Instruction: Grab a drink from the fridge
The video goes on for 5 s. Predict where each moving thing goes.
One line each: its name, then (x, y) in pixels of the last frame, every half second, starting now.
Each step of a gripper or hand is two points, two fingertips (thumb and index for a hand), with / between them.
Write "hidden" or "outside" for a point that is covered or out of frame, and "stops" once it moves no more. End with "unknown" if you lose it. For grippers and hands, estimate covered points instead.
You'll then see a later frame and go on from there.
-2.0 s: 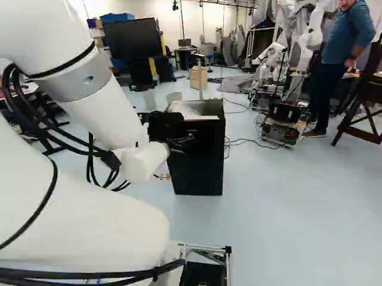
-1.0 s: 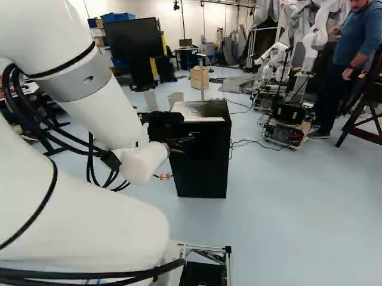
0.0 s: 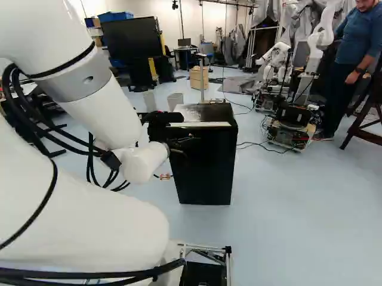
black mini fridge door: (204, 164) (205, 165) (208, 166) (216, 167) (219, 167) stops
black gripper with orange fingertips: (192, 135)/(165, 127) (192, 135)/(165, 127) (192, 135)/(165, 127) (192, 135)/(165, 127) (191, 135)/(164, 127) (188, 135)/(162, 126) (185, 134)/(159, 125) (182, 133)/(156, 125) (180, 132)/(154, 124) (178, 131)/(152, 123) (177, 131)/(151, 123)
human hand on the right: (346, 80)/(348, 84) (348, 79)/(349, 83) (349, 78)/(350, 82) (352, 80)/(353, 84) (353, 77)/(354, 81) (356, 77)/(357, 81) (354, 78)/(356, 82) (353, 78)/(354, 82) (350, 76)/(352, 80) (348, 74)/(349, 78) (347, 72)/(348, 76)

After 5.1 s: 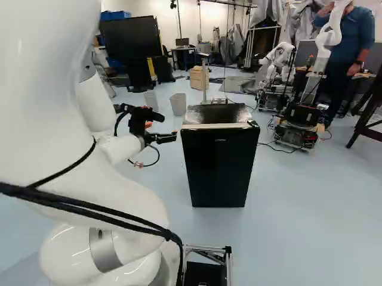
black gripper with orange fingertips: (177, 132)/(152, 123) (180, 137)/(158, 127) (183, 141)/(162, 130) (185, 144)/(167, 133) (184, 148)/(169, 136) (184, 147)/(169, 136) (183, 146)/(169, 134) (184, 145)/(171, 133) (186, 144)/(173, 132) (189, 144)/(176, 131) (191, 143)/(179, 130)
human hand on the left: (331, 8)/(334, 4) (326, 5)/(332, 1) (326, 5)/(332, 1) (330, 7)/(334, 3) (343, 26)/(346, 27) (345, 37)/(347, 41) (343, 46)/(344, 50) (342, 51)/(343, 56) outside outside (307, 71)/(303, 73)
human hand on the right: (348, 71)/(349, 76) (338, 66)/(339, 70) (341, 67)/(341, 71) (344, 71)/(345, 75) (369, 64)/(371, 68) outside outside outside outside (328, 109)/(328, 114) (327, 108)/(326, 112)

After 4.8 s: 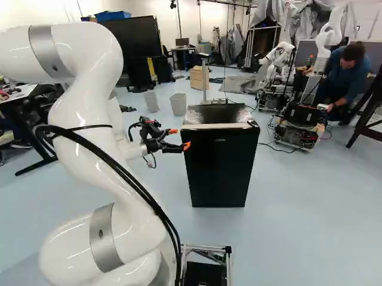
black mini fridge door: (220, 167) (220, 167) (220, 167) (220, 169) (220, 173) (221, 176) (223, 179) (224, 180) (227, 182) (232, 185) (238, 188)
black gripper with orange fingertips: (190, 143)/(178, 130) (193, 143)/(181, 130) (195, 143)/(183, 130) (196, 145)/(184, 132) (198, 150)/(185, 137) (201, 155)/(187, 142) (205, 160)/(190, 147) (211, 168)/(195, 154) (220, 176)/(201, 160) (229, 186)/(212, 167) (240, 196)/(226, 171)
human hand on the left: (307, 71)/(303, 73) outside (318, 89)/(315, 92) (318, 98)/(315, 102) (318, 101)/(315, 104) (318, 102)/(315, 105) (318, 102)/(315, 105) (318, 101)/(315, 105) (320, 101)/(316, 104) (322, 101)/(321, 105) (323, 101)/(323, 105)

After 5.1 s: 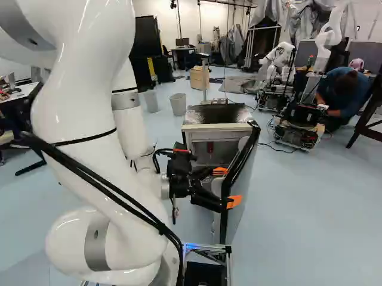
black mini fridge door: (239, 189) (246, 191) (253, 193) (261, 194) (270, 194) (276, 194) stops
black gripper with orange fingertips: (242, 198)/(229, 172) (254, 199)/(244, 170) (266, 200)/(260, 169) (276, 201)/(274, 169) (285, 202)/(286, 169) (286, 197)/(285, 166) (276, 185)/(265, 158) (263, 173)/(245, 151) (251, 161)/(229, 144) (242, 151)/(216, 138) (236, 148)/(210, 137)

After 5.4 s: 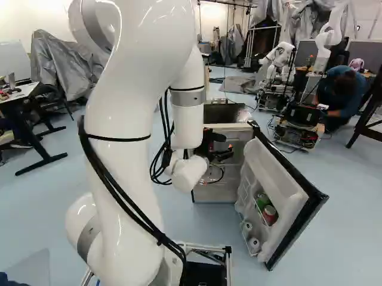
black gripper with orange fingertips: (232, 146)/(204, 137) (227, 148)/(198, 141) (224, 152)/(193, 147) (224, 156)/(194, 152) (225, 159)/(196, 157) (225, 160)/(197, 157) (224, 158)/(198, 156) (224, 157)/(198, 155) (223, 155)/(199, 154) (222, 153)/(200, 152) (222, 151)/(200, 150)

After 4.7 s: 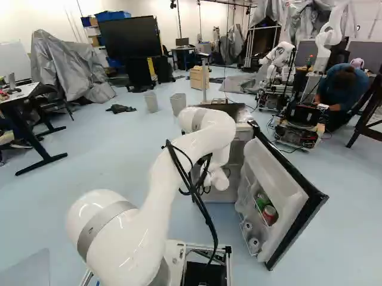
black gripper with orange fingertips: (222, 153)/(200, 151) (221, 151)/(200, 149) (221, 149)/(201, 148) (220, 148)/(201, 148) (220, 148)/(201, 147) (218, 147)/(203, 147) (215, 147)/(206, 147) (214, 148)/(206, 148) (214, 148)/(206, 148) (213, 150)/(204, 150) (211, 152)/(202, 152)

